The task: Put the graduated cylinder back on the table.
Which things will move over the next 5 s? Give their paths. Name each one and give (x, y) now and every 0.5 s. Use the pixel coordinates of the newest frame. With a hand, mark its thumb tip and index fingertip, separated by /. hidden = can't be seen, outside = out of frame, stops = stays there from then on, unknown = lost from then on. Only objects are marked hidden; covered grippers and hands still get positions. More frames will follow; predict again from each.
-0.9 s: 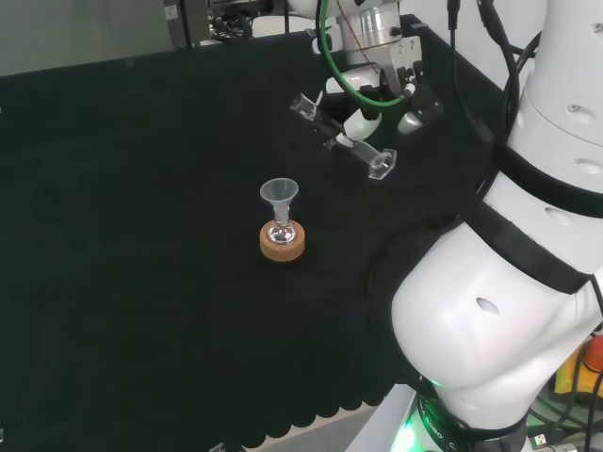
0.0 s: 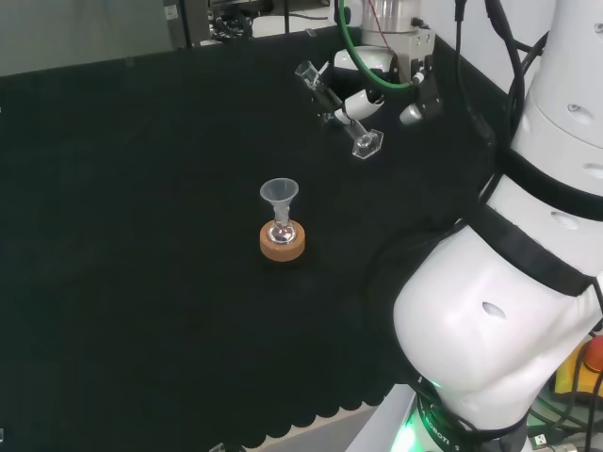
clear graduated cylinder: (338, 110) (323, 113) (319, 120) (305, 126) (296, 128) (288, 129) (283, 131) (280, 133) stops
robot hand: (325, 118)/(318, 99) (311, 121)/(303, 101) (308, 126)/(303, 106) (295, 132)/(291, 112) (286, 134)/(282, 115) (278, 135)/(275, 116) (273, 137)/(269, 118) (270, 139)/(267, 121) (269, 143)/(265, 126) (271, 144)/(263, 125) (274, 139)/(261, 112)

